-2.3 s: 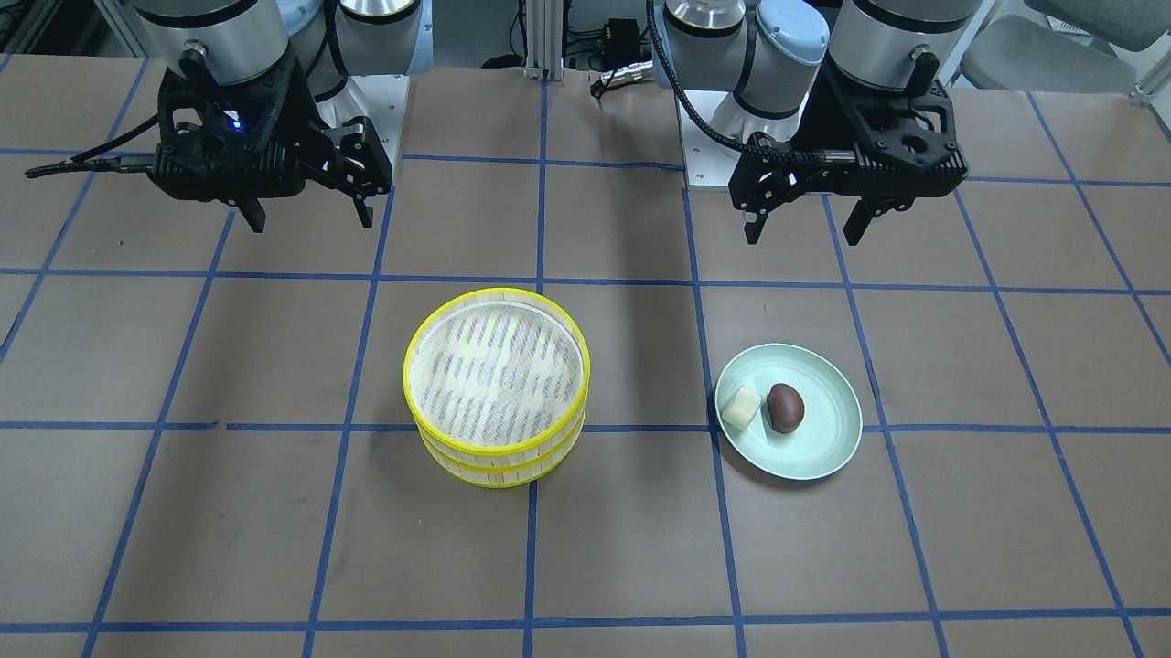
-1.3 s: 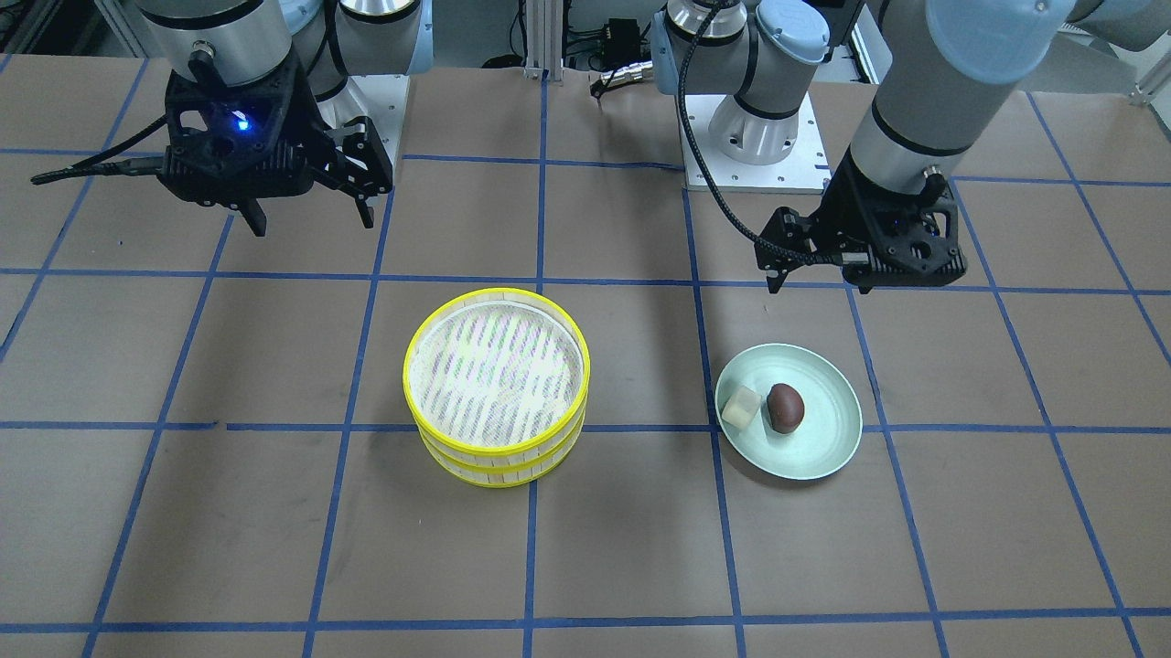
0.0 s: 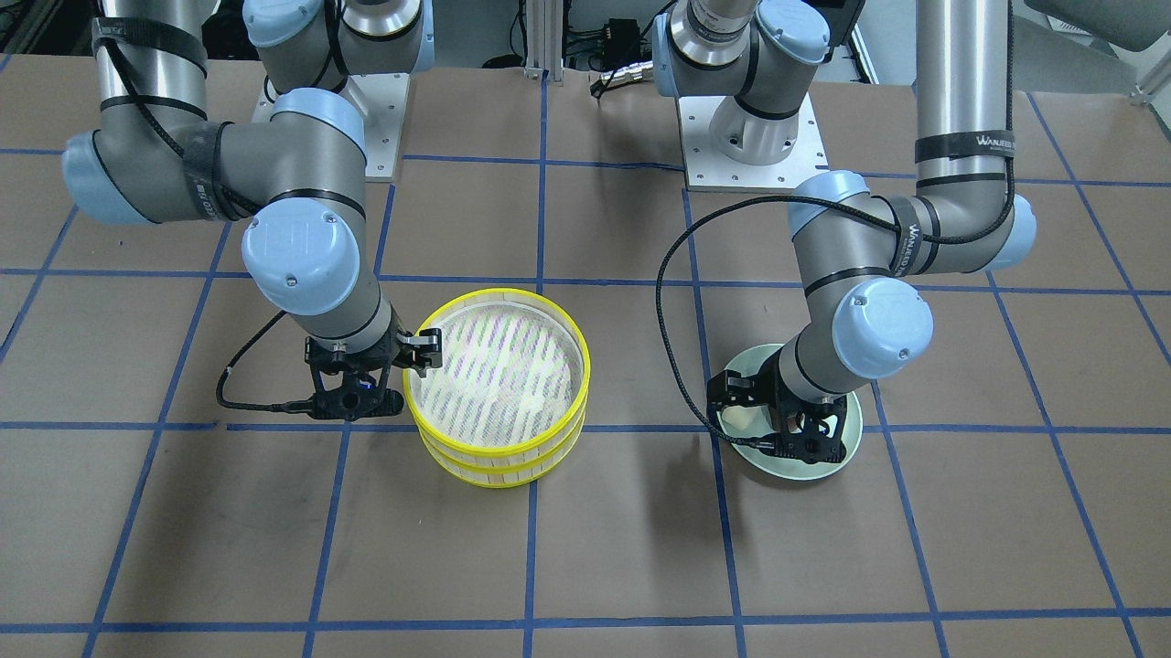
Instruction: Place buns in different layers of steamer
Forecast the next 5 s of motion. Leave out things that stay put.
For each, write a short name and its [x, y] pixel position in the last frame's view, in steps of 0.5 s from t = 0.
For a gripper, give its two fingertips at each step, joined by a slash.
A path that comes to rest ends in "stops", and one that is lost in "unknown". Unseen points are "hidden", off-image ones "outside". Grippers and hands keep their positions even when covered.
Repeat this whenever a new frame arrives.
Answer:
yellow-rimmed steamer layer: [496, 378] [486, 374] [418, 334] [341, 290] [267, 258] [195, 234] [198, 234] [208, 236] [293, 276] [384, 322] [475, 367]
white bun: [741, 415] [741, 418] hidden hidden hidden hidden hidden [487, 424] hidden hidden hidden
robot's left gripper: [778, 412]/[717, 406] [753, 415]/[722, 411] [737, 413]/[734, 412] [748, 414]/[744, 413] [661, 396]/[657, 396] [540, 385]/[536, 386] [521, 380]/[484, 387] [574, 385]/[503, 392] [737, 409]/[666, 409] [826, 409]/[761, 406] [814, 400]/[752, 395]
robot's right gripper: [421, 368]/[362, 370] [395, 371]/[386, 372] [372, 347]/[365, 347] [269, 278]/[260, 278] [110, 239]/[100, 239] [72, 224]/[62, 225] [76, 222]/[66, 222] [90, 225]/[81, 226] [243, 307]/[234, 308] [382, 364]/[375, 364] [396, 373]/[389, 373]

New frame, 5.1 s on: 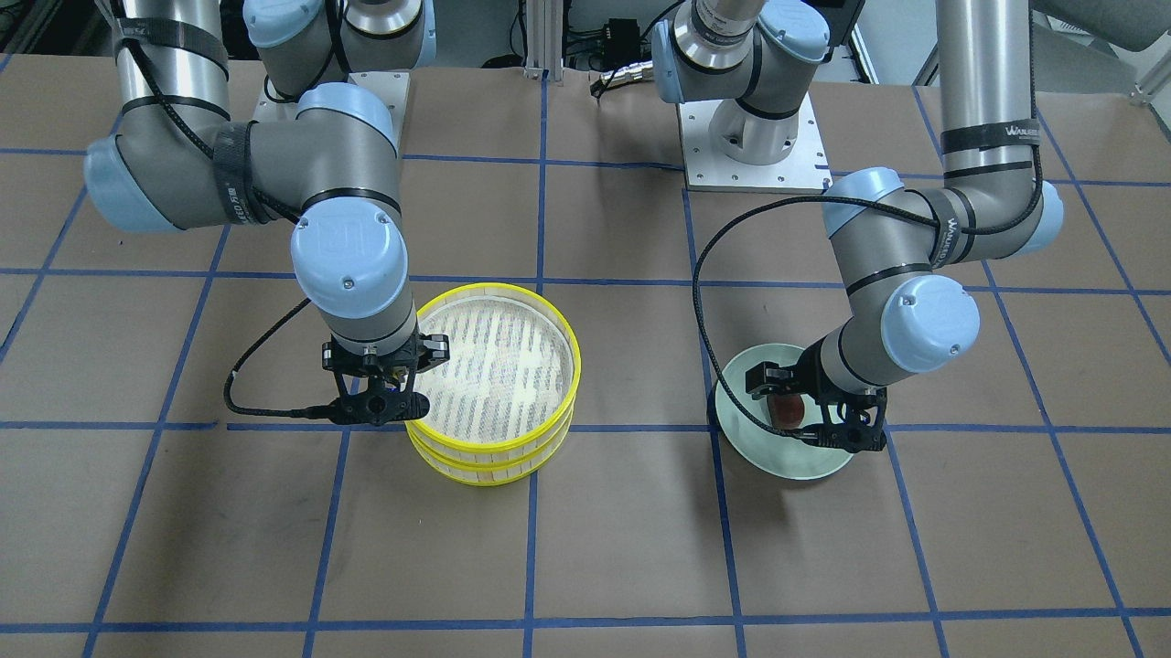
brown bun: [785, 408] [785, 408] [789, 412] [794, 418] [736, 385] [626, 342] [594, 347] [569, 356] [545, 366] [532, 365] [529, 364]
robot's left gripper: [812, 400]/[751, 395] [799, 401]/[754, 396] [784, 402]/[775, 400] [799, 409]/[793, 408] [745, 371]/[739, 370] [626, 327]/[620, 327] [550, 319]/[545, 319] [516, 342]/[510, 342] [532, 347]/[476, 354] [597, 333]/[517, 329] [713, 277]/[624, 270]
robot's right gripper: [396, 373]/[389, 374] [398, 375]/[389, 376] [410, 372]/[374, 375] [418, 371]/[348, 374] [390, 376]/[313, 376] [365, 361]/[283, 358] [339, 276]/[246, 270] [317, 237]/[215, 231] [315, 229]/[216, 224] stops

